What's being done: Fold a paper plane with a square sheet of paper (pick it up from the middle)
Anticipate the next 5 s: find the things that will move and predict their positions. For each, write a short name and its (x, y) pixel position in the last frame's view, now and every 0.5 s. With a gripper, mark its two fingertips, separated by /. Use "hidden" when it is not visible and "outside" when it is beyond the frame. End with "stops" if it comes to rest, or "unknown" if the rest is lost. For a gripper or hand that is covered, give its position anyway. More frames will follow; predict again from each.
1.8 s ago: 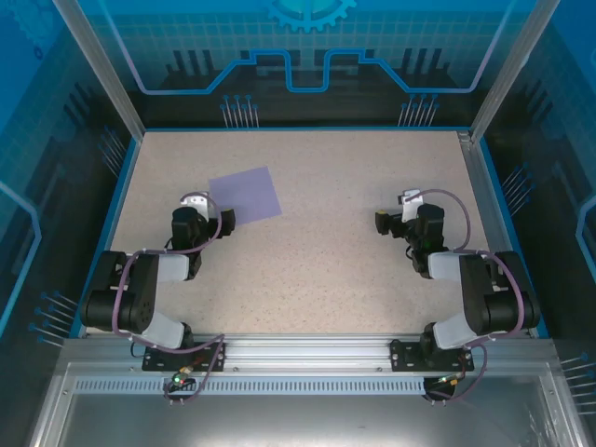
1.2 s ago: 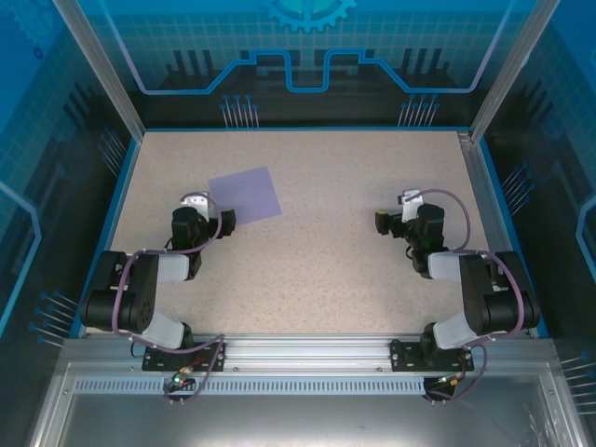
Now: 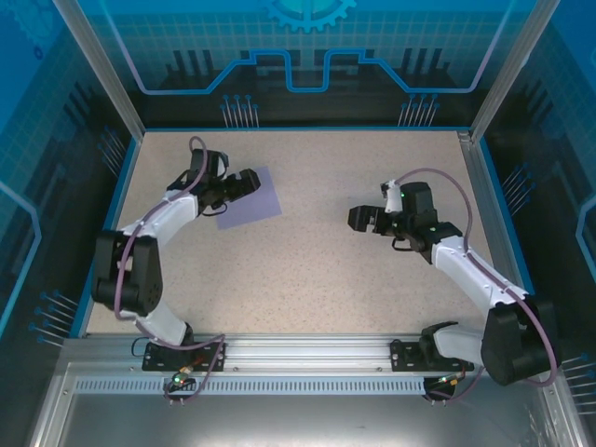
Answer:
purple square sheet of paper: (244, 197) (244, 197) (255, 200) (282, 213) (298, 221) (309, 226) (328, 237) (334, 240) (336, 246) stops
robot's left gripper: (229, 196)/(254, 184) (242, 201)/(265, 187) (259, 215)/(282, 202) (299, 234)/(322, 223) (250, 224)/(272, 207) (235, 230)/(259, 216) (257, 233)/(280, 223) (245, 233)/(270, 222) (237, 235)/(264, 225) (238, 233)/(265, 223) (245, 234)/(272, 227)
robot's right gripper: (351, 216)/(377, 218) (340, 220)/(366, 222) (344, 224)/(372, 227) (350, 227)/(379, 231) (306, 210)/(325, 212) (295, 224)/(313, 226) (325, 251)/(344, 251) (302, 231)/(319, 231) (296, 254)/(311, 251) (307, 254)/(328, 249) (320, 245)/(346, 242)

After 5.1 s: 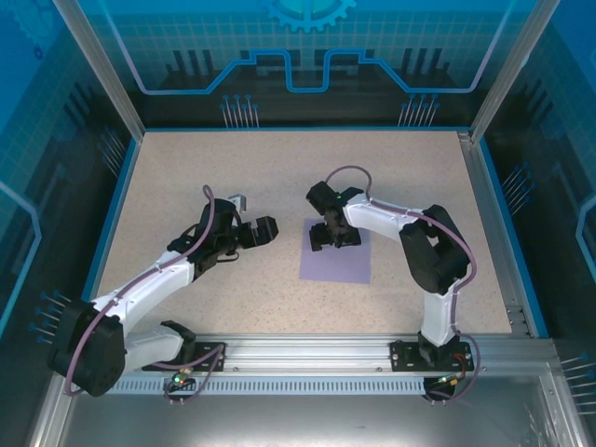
purple square sheet of paper: (336, 250) (332, 250) (331, 250) (331, 250) (331, 250) (331, 250) (331, 250) (331, 250) (331, 250) (312, 233) (309, 237)
robot's left gripper: (247, 233)/(274, 227) (249, 231)/(276, 225) (247, 229)/(274, 223) (253, 233)/(278, 226) (255, 231)/(279, 224) (255, 231)/(280, 224) (255, 232)/(280, 224) (255, 232)/(280, 225) (254, 233)/(279, 226) (249, 233)/(273, 223) (262, 234)/(281, 222)
robot's right gripper: (320, 247)/(347, 243) (316, 255)/(340, 245) (314, 245)/(345, 237) (314, 249)/(345, 242) (312, 247)/(342, 239) (314, 250)/(344, 244) (315, 252)/(343, 247) (316, 252)/(342, 247) (321, 250)/(336, 248) (310, 233)/(319, 233) (305, 231)/(312, 235)

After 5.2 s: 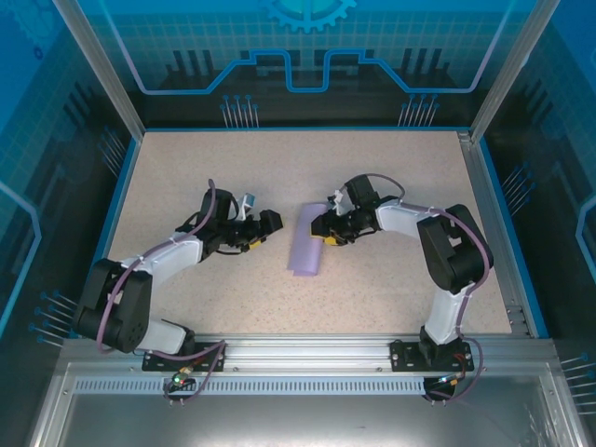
purple square sheet of paper: (307, 239) (316, 243) (321, 245) (322, 242) (322, 241) (322, 240) (322, 239) (320, 239) (318, 237) (316, 232) (313, 238)
robot's left gripper: (265, 238)/(284, 225) (280, 240)/(298, 230) (297, 244)/(311, 236) (311, 246)/(318, 242) (316, 240)/(317, 239) (316, 239)/(317, 239) (312, 236)/(313, 236) (310, 237)/(311, 236) (306, 237)/(310, 234) (276, 225)/(286, 219) (274, 228)/(285, 221)
robot's right gripper: (310, 235)/(319, 240) (322, 236)/(337, 243) (325, 243)/(339, 250) (329, 241)/(342, 249) (327, 242)/(340, 250) (326, 242)/(338, 250) (323, 238)/(334, 245) (319, 237)/(331, 245) (317, 237)/(324, 242) (315, 230)/(322, 234) (313, 237)/(322, 243)

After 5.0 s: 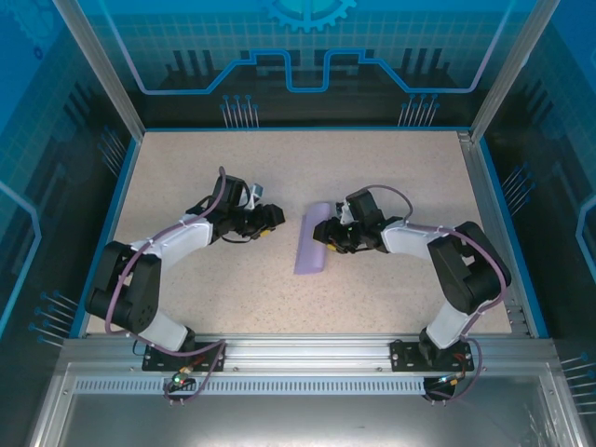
purple square sheet of paper: (313, 238) (318, 241) (322, 243) stops
robot's left gripper: (274, 228)/(285, 221) (277, 233)/(288, 226) (286, 239)/(296, 233) (306, 246)/(310, 244) (312, 249)/(314, 247) (312, 252)/(314, 251) (312, 250)/(314, 249) (294, 230)/(302, 227) (286, 235)/(294, 231) (284, 235)/(293, 230) (281, 237)/(290, 232)
robot's right gripper: (313, 237)/(322, 243) (317, 240)/(332, 246) (322, 243)/(342, 249) (323, 246)/(343, 252) (319, 242)/(337, 249) (319, 242)/(338, 249) (325, 242)/(340, 247) (329, 248)/(344, 253) stops

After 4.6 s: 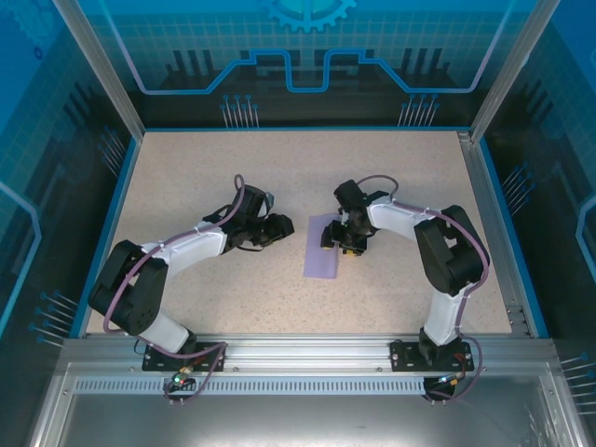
robot's left gripper: (283, 235)/(292, 230) (282, 236)/(291, 232) (304, 240)/(304, 240) (312, 243)/(313, 243) (313, 248)/(314, 247) stops
robot's right gripper: (327, 248)/(345, 253) (327, 248)/(345, 253) (327, 248)/(345, 253) (327, 249)/(345, 253) (327, 249)/(345, 253) (326, 247)/(345, 252) (329, 227)/(332, 228) (328, 245)/(328, 245) (335, 254)/(335, 254) (332, 252)/(332, 252) (334, 259)/(334, 259)

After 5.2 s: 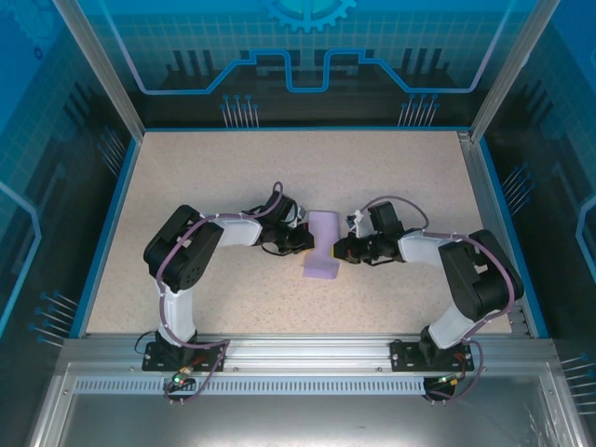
robot's right gripper: (331, 255)/(331, 255) (333, 266)/(334, 267) (332, 268)/(332, 268) (332, 271)/(333, 271) (334, 278)/(334, 278) (332, 243)/(333, 243) (335, 246)/(335, 246) (336, 250)/(337, 250) (335, 228)/(335, 228) (337, 238)/(337, 238) (336, 224)/(336, 224)

